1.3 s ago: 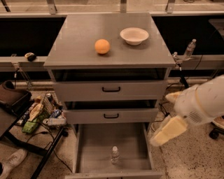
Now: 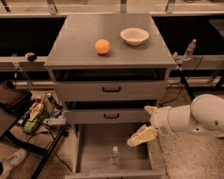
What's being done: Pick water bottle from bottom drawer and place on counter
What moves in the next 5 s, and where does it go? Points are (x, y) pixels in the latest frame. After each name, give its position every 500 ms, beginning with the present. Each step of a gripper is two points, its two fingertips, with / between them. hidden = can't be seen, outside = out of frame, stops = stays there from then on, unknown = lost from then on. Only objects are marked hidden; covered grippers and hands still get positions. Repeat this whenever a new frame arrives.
robot gripper: (129, 144)/(145, 108) (120, 144)/(134, 111) (119, 146)/(131, 114) (120, 149)/(129, 120) (118, 152)/(126, 123) (116, 156)/(122, 127) (114, 160)/(118, 132) (115, 162)/(118, 135) (116, 161)/(119, 135) (115, 161)/(117, 135) (112, 163)/(111, 136)

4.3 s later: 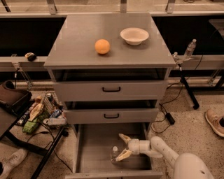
clear plastic water bottle: (115, 155) (115, 155) (114, 154) (114, 153) (114, 153) (114, 153) (115, 152) (121, 142) (127, 131) (129, 118) (133, 95)
robot gripper: (117, 160)/(119, 135) (113, 162)/(113, 136) (111, 163)/(108, 137) (109, 163)/(106, 138) (108, 160)/(105, 142) (108, 157)/(106, 144) (108, 155)/(106, 144) (113, 143)/(113, 132) (117, 130)/(119, 119) (117, 115)/(120, 104) (118, 92)/(123, 81)

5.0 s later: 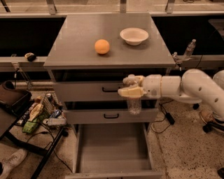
clear plastic water bottle: (133, 95) (135, 76) (135, 72) (131, 46) (124, 18) (111, 12) (100, 13) (97, 8) (95, 7) (94, 14) (93, 19)
robot gripper: (118, 92)/(123, 81) (119, 72)/(125, 61) (119, 67)/(125, 57) (114, 38)/(121, 30) (107, 6)/(115, 0) (96, 0)/(103, 0) (85, 1)/(93, 0) (82, 0)/(90, 0) (81, 0)/(88, 0) (79, 3)/(87, 1) (79, 8)/(86, 4)

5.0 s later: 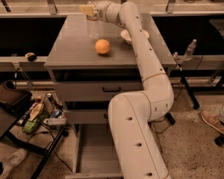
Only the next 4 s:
clear plastic water bottle: (93, 19) (92, 22) (92, 22) (92, 22) (92, 22) (92, 20) (97, 19) (102, 19) (104, 25)
robot gripper: (79, 8)/(86, 4) (79, 11)/(86, 7) (78, 11)/(86, 7) (78, 11)/(86, 7) (77, 11)/(87, 6) (77, 7)/(95, 0) (83, 0)/(103, 0) (102, 1)/(121, 0) (114, 5)/(133, 0)

